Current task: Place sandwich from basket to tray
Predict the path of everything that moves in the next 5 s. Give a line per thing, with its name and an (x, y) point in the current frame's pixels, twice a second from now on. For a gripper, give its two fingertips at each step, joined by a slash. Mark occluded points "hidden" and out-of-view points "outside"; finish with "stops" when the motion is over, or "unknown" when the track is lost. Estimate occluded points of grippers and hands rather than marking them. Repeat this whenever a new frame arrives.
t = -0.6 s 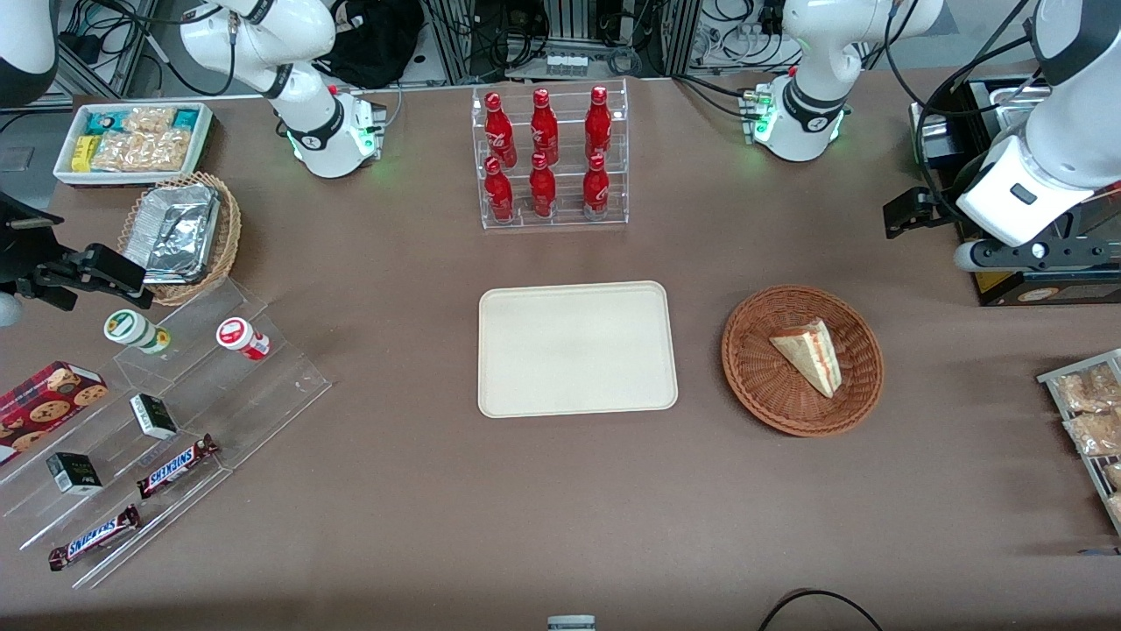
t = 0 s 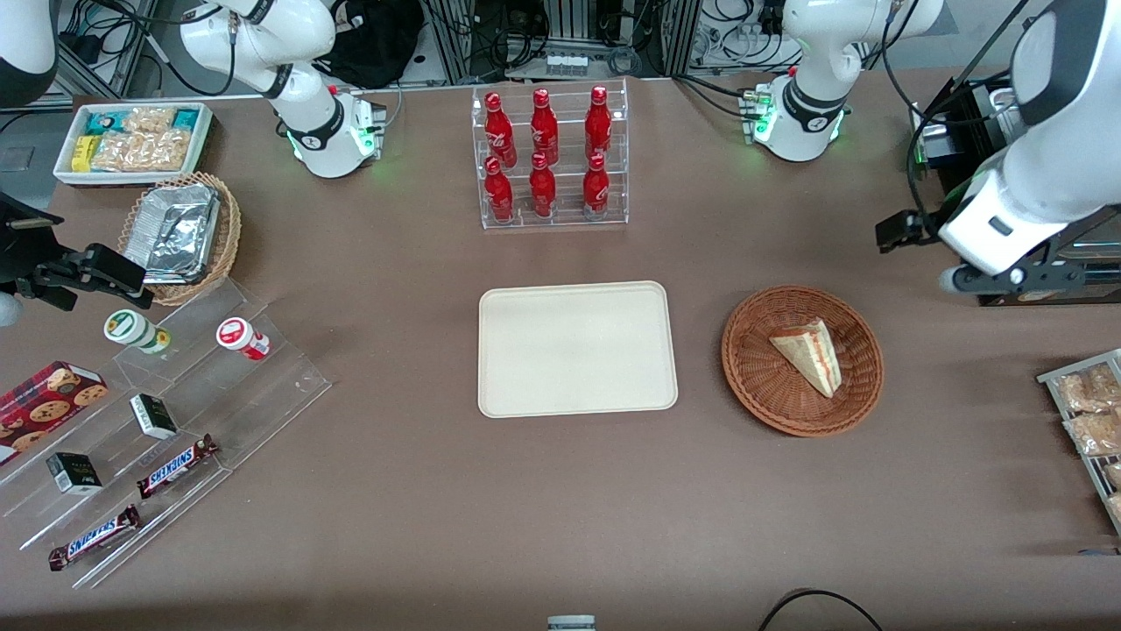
triangular sandwich: (807, 354) (807, 354) (807, 354) (807, 354) (807, 354) (807, 354) (807, 354) (799, 345) (783, 335) (713, 336) (633, 341)
gripper: (884, 247)/(952, 245) (846, 293)/(905, 291) (824, 319)/(876, 314) (818, 333)/(863, 313) (808, 342)/(842, 311) (801, 349)/(830, 315) (799, 353)/(821, 320) (807, 340)/(813, 332) (783, 315)/(790, 311) (709, 308)/(716, 306) (630, 316)/(637, 314)

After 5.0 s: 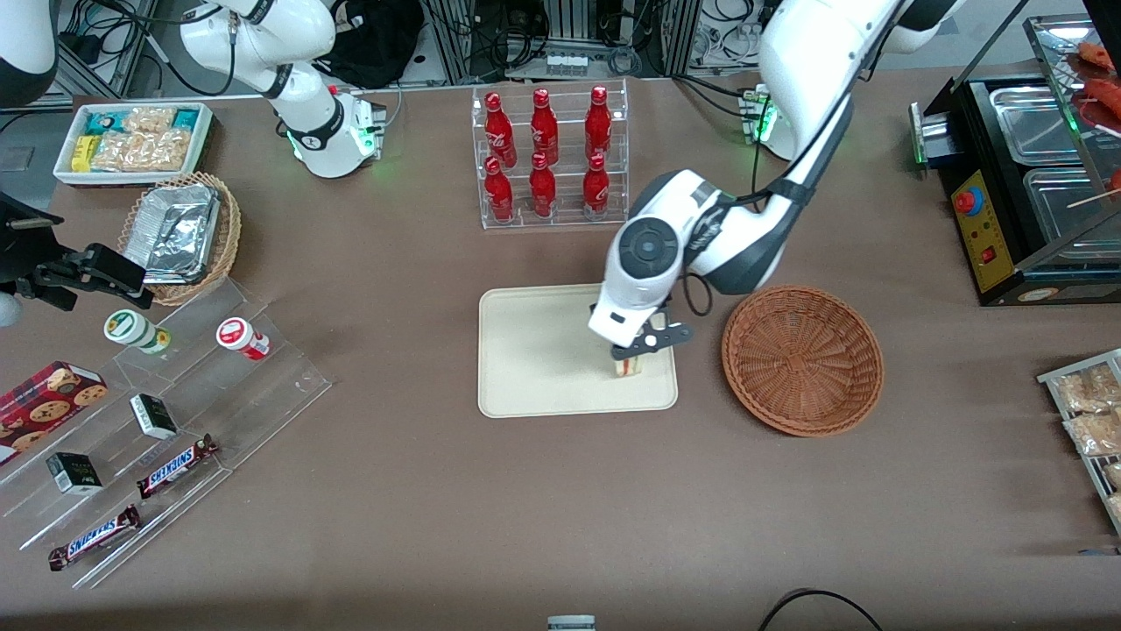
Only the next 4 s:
triangular sandwich: (625, 342) (604, 346) (583, 351) stops
gripper: (624, 316)/(631, 314) (589, 333)/(595, 330) (572, 331)/(579, 329) (558, 337)/(586, 327) (579, 327)/(627, 309) (656, 335)/(705, 311) (741, 327)/(795, 305) (797, 292)/(856, 275) (844, 256)/(908, 245)

